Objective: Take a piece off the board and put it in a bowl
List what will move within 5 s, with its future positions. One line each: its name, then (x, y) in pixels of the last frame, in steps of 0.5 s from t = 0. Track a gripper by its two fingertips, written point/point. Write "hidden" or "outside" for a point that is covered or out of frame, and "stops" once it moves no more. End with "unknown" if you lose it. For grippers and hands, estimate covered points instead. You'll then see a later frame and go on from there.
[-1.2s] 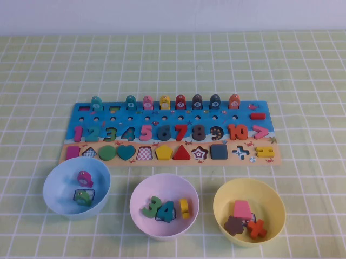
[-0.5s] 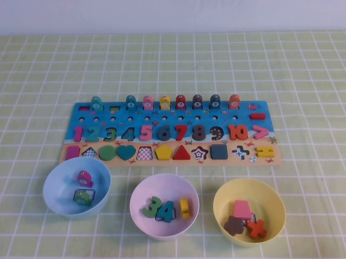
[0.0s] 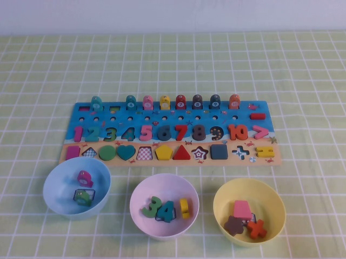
dark blue square piece: (219, 152) (219, 152) (219, 152) (219, 152) (219, 152) (219, 152) (219, 152) (219, 152) (219, 152) (219, 133) (232, 141)
robot's right gripper: outside outside outside (338, 149)/(338, 149) (264, 139)/(264, 139) (206, 145)/(223, 137) (211, 150)/(231, 146) (207, 153)/(227, 150) (208, 154)/(227, 151) (209, 145)/(223, 143) (219, 130)/(235, 125)

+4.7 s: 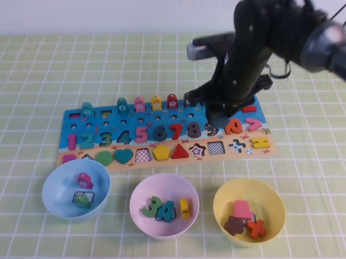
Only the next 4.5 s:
dark blue square piece: (219, 119) (243, 164) (258, 205) (252, 206) (256, 208) stops
robot's right gripper: (209, 119)/(224, 115) (240, 175)/(256, 169) (246, 203)/(262, 197) (236, 189)/(262, 179) (302, 193)/(302, 192) outside outside outside outside outside

